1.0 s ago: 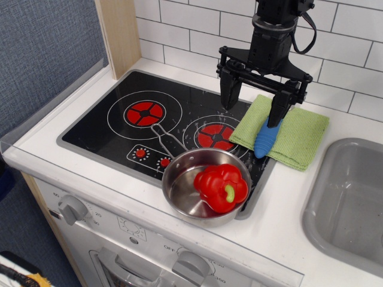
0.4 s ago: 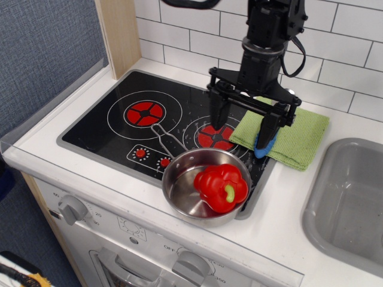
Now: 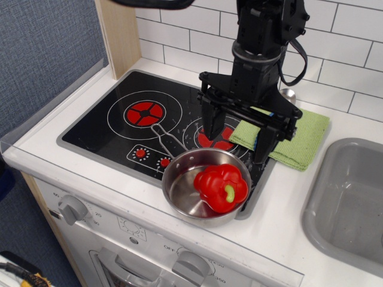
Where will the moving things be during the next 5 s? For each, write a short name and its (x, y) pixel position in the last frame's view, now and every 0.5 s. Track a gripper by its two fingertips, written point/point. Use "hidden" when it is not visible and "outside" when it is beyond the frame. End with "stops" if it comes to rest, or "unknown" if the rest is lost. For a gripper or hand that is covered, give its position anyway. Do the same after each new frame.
red bell pepper: (221, 188) (221, 188) (220, 181) (208, 170) (198, 169) (191, 171) (187, 172) (187, 174) (187, 185) (190, 184) (200, 184)
black robot gripper: (210, 140)/(259, 163) (198, 187)/(245, 221) (205, 194)/(237, 218) (214, 187)/(238, 203) (196, 162)/(227, 178) (171, 132)/(212, 151) (159, 129)/(204, 147) (157, 154)/(198, 173) (124, 143)/(168, 164) (153, 167)/(186, 186) (184, 181)/(212, 210)

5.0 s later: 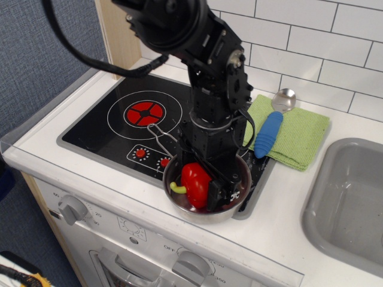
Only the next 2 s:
red bell pepper: (200, 184) (191, 136) (182, 87) (190, 101) (196, 92)
black robot gripper: (184, 181)/(212, 210) (174, 136)/(207, 157) (163, 90)/(202, 104) (172, 103)/(209, 117) (178, 94)/(217, 108)

